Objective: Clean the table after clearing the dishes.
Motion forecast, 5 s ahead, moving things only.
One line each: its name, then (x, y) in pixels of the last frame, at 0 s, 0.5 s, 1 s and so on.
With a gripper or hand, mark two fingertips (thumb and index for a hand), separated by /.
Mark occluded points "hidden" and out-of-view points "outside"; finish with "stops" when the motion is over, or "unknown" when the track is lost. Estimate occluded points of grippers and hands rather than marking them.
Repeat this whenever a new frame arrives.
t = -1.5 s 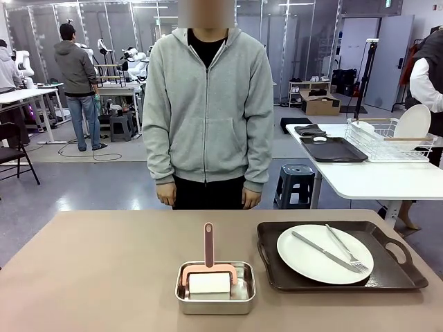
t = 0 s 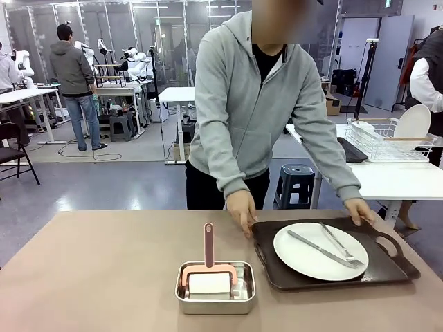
dark brown tray: (334, 252) (325, 221) (317, 189) (313, 162) (326, 151) (333, 149) (334, 148) (334, 148) (334, 148) (334, 148) hidden
white plate: (320, 251) (316, 219) (312, 188) (311, 160) (325, 149) (331, 148) (332, 148) (332, 148) (332, 148) hidden hidden
table knife: (322, 250) (315, 219) (309, 188) (304, 163) hidden (329, 147) (329, 148) (329, 147) hidden hidden hidden
metal fork: (341, 246) (330, 215) (320, 184) (311, 159) hidden (331, 145) (331, 145) (331, 145) hidden hidden hidden
hand on the left: (256, 219)/(248, 237) (265, 203)/(261, 216) (275, 186)/(273, 195) (282, 173)/(283, 178) outside (330, 151)/(328, 157) (326, 147)/(324, 152) (329, 144)/(326, 150) outside outside outside
hand on the right: (359, 224)/(373, 224) (333, 197)/(341, 199) (308, 170)/(310, 173) (287, 149)/(284, 153) outside outside outside outside outside outside outside
robot's right gripper: outside outside outside (392, 186)/(377, 172) (318, 190)/(304, 192) (292, 201)/(281, 207) (292, 200)/(281, 206) (266, 206)/(259, 214) (230, 217)/(227, 226) (222, 226)/(220, 233) (216, 235)/(214, 241)

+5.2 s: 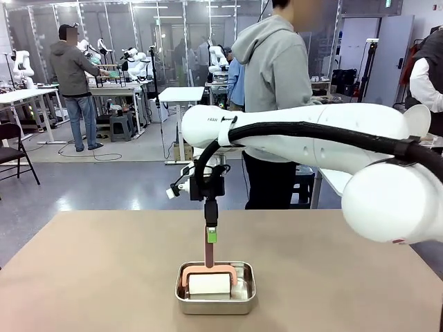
pink lint roller: (209, 267) (209, 267) (209, 267) (210, 267) (209, 264) (217, 222) (251, 206) (275, 222) (279, 225) (282, 213) (286, 225)
table knife: hidden (356, 91) (359, 111) (364, 126) (365, 127) hidden (365, 127) (365, 127) (365, 127) hidden hidden
dark gray cloth: hidden hidden hidden hidden hidden hidden (327, 124) hidden hidden (309, 124) (309, 126)
hand on the left: outside (352, 96)/(349, 102) (366, 103)/(368, 107) (365, 121)/(365, 126) outside outside outside outside outside outside (338, 111)/(340, 117)
robot's right gripper: (213, 237)/(212, 242) (211, 243)/(210, 246) (210, 247)/(210, 248) (210, 247)/(210, 248) (209, 244)/(209, 244) (215, 201)/(212, 202) (253, 180)/(247, 179) (291, 205)/(284, 203) (291, 207)/(284, 205) (294, 197)/(288, 194) (306, 214)/(302, 209)

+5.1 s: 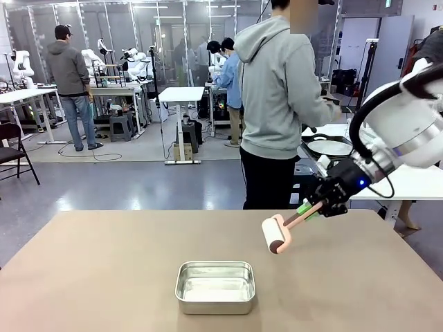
pink lint roller: (287, 228) (282, 237) (284, 241) (286, 244) (303, 245) (341, 245) (384, 245) (397, 237) (412, 220) stops
white plate: (332, 148) (332, 148) (331, 140) (330, 129) (330, 130) (325, 129) (377, 99) (404, 108) (406, 121) (405, 126) (404, 128)
dark gray cloth: (309, 127) hidden hidden (332, 126) (334, 129) (332, 124) (319, 128) hidden hidden hidden hidden
hand on the left: (338, 111)/(340, 117) (336, 147)/(334, 154) (337, 144)/(334, 150) outside outside outside (379, 99)/(379, 104) (406, 100)/(405, 107) (415, 106)/(411, 118) (415, 121)/(412, 130) (360, 157)/(357, 164)
robot's right gripper: (303, 219)/(299, 214) (297, 227)/(293, 223) (299, 233)/(295, 228) (299, 236)/(295, 231) (320, 236)/(315, 231) (357, 235)/(352, 231) (401, 232)/(395, 228) (412, 227)/(404, 223) (425, 204)/(417, 202) stops

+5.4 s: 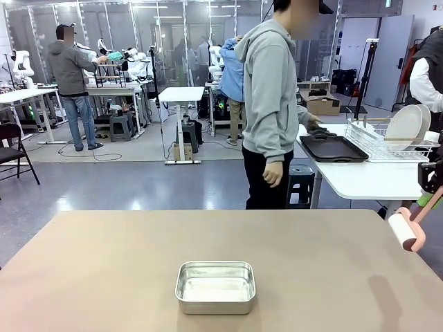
pink lint roller: (414, 223) (414, 223) (383, 208) (298, 190) (254, 219) (218, 243) (220, 247) (222, 253) (219, 257) (217, 260) (215, 264)
hand on the left: (279, 180)/(273, 187) (296, 169)/(291, 174) (300, 166)/(293, 172) (282, 168)/(276, 173) (240, 175)/(236, 179) (198, 180)/(195, 184) (166, 181)/(163, 186) (188, 190)/(186, 194) (194, 198)/(191, 203) (182, 201)/(179, 206) (170, 204)/(167, 209)
hand on the right: (316, 127)/(323, 123) (311, 129)/(316, 125) (305, 126)/(311, 124) outside outside outside (246, 184)/(246, 188) (252, 195)/(253, 200) (260, 202)/(261, 207) (252, 203)/(254, 208) (244, 204)/(246, 209)
robot's right gripper: (428, 206)/(420, 204) (428, 206)/(420, 204) (392, 184)/(385, 184) (296, 168)/(293, 172) (230, 215)/(230, 221) (222, 225)/(222, 231) (223, 226)/(223, 232) (224, 237)/(223, 242) (220, 238)/(220, 243) (217, 240)/(216, 244) (215, 246)/(214, 251)

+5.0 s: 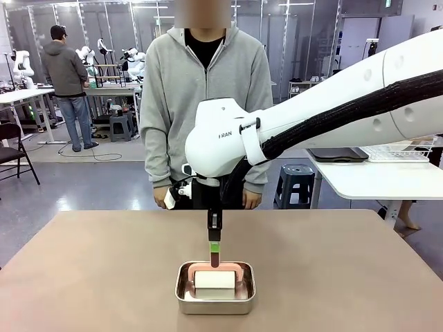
robot's right gripper: (215, 246)/(214, 251) (214, 246)/(214, 250) (214, 241)/(213, 250) (212, 229)/(211, 246) (212, 218)/(210, 237) (215, 214)/(213, 233) (214, 214)/(213, 233) (214, 214)/(213, 233) (213, 210)/(210, 227) (226, 188)/(216, 187) (281, 190)/(281, 175)

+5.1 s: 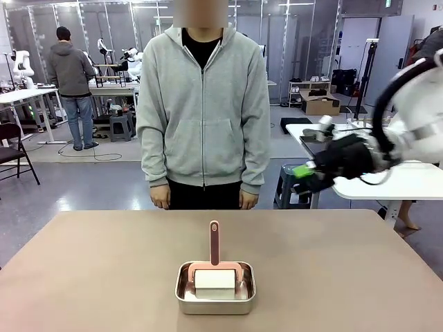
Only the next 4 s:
robot's right gripper: (297, 192)/(298, 174) (394, 202)/(406, 175) outside stops

